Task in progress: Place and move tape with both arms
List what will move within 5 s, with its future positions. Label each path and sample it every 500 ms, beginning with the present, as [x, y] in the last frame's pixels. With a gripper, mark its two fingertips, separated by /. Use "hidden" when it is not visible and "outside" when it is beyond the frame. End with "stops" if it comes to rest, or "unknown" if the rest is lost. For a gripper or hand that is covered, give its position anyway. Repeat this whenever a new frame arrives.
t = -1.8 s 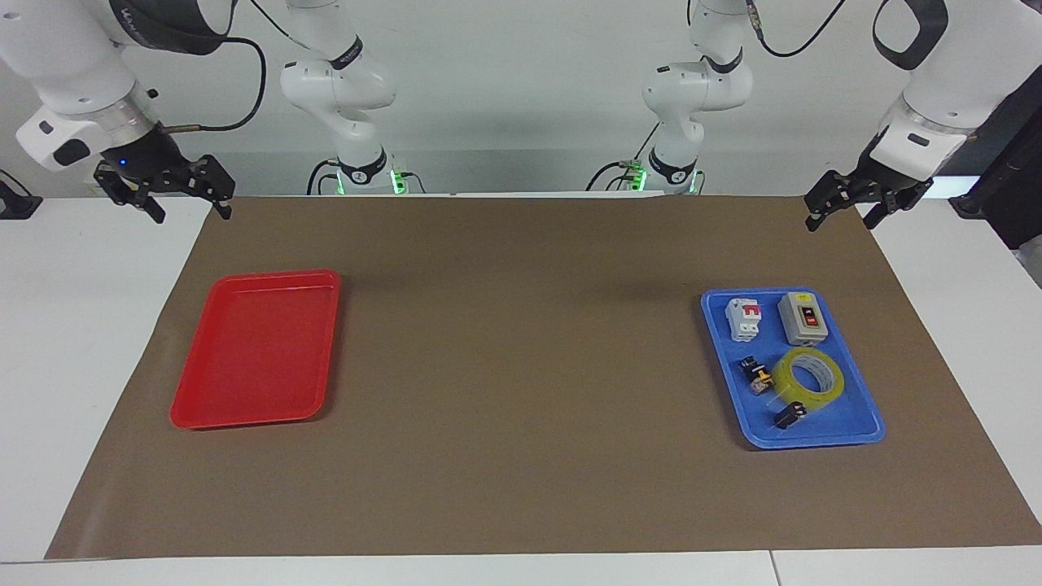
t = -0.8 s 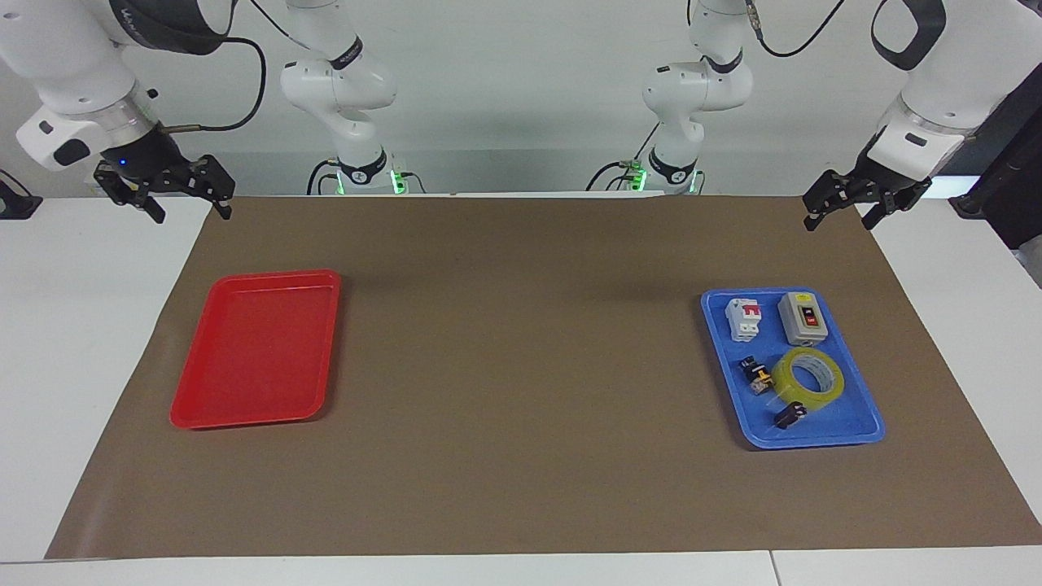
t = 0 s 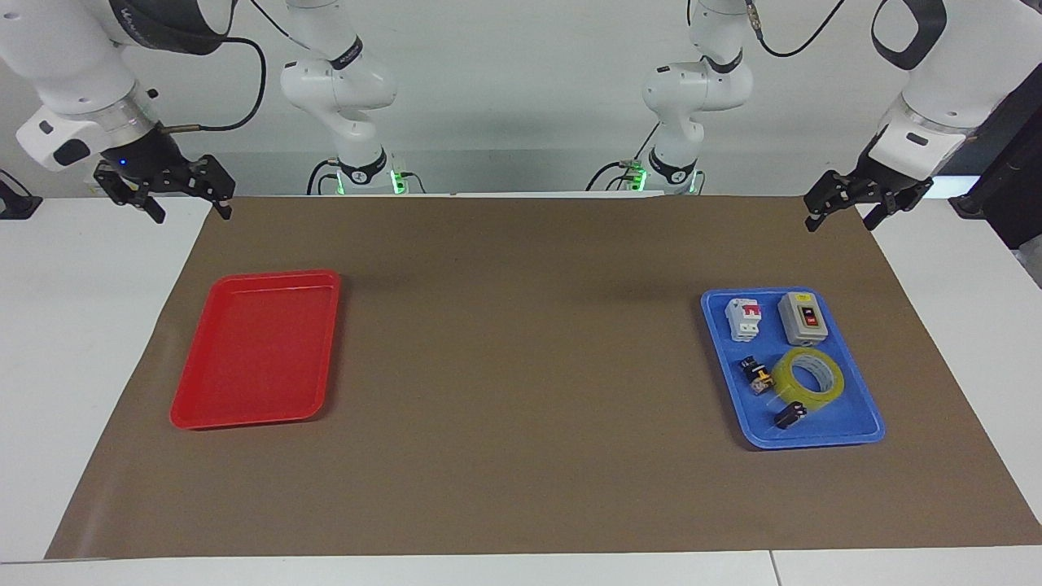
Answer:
yellow tape roll: [808, 378] [808, 378] [808, 378] [808, 378] [808, 378] [808, 378] [808, 373] [802, 347] [718, 343] [601, 339] [529, 332]
robot's left gripper: [815, 227]/[869, 224] [835, 267]/[887, 263] [831, 345]/[879, 339] [835, 372]/[881, 366] [818, 380]/[862, 375] [807, 375]/[846, 370] [821, 373]/[830, 372] [843, 336]/[853, 334] [740, 350]/[750, 348] [617, 340]/[627, 337] [549, 333]/[559, 331]

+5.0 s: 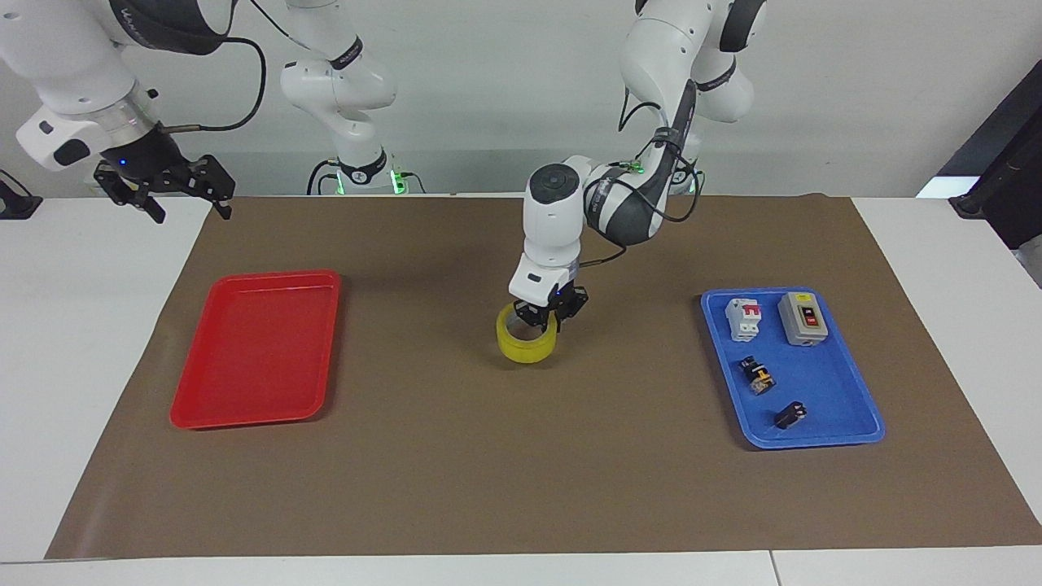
yellow tape roll: [526, 332] [516, 335] [516, 334] [516, 334] [516, 334] [516, 334] [516, 334] [516, 334] [515, 330] [446, 338] [343, 339]
robot's left gripper: [547, 333]/[557, 331] [534, 336]/[544, 333] [525, 335]/[553, 328] [595, 316]/[640, 304] [697, 304]/[744, 295] [795, 259]/[846, 252] [817, 231]/[868, 226] stops
robot's right gripper: [163, 218]/[226, 215] [163, 218]/[226, 215] [165, 217]/[227, 214] [202, 231]/[262, 225] [373, 289]/[426, 282] [466, 329]/[513, 324] [476, 337]/[520, 331] [476, 337]/[510, 332] [486, 336]/[496, 334] [414, 342]/[425, 341] [249, 349]/[261, 347]

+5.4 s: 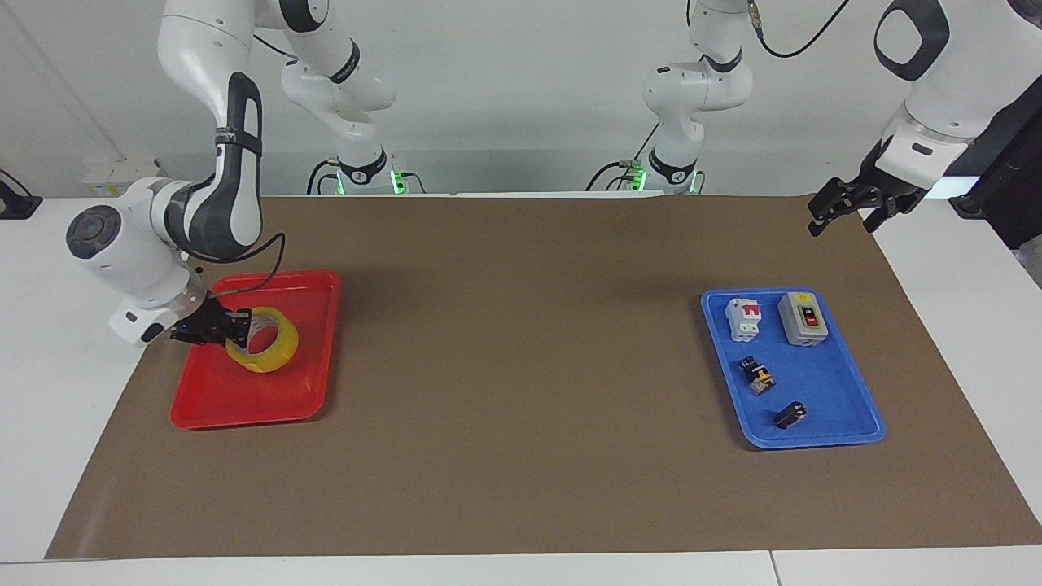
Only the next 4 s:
robot's right gripper: [231, 346]/[242, 344] [237, 344]/[248, 342] [213, 345]/[259, 336] [205, 304]/[260, 296] [186, 220]/[245, 212] [152, 208]/[217, 204] [158, 215]/[222, 211] stops

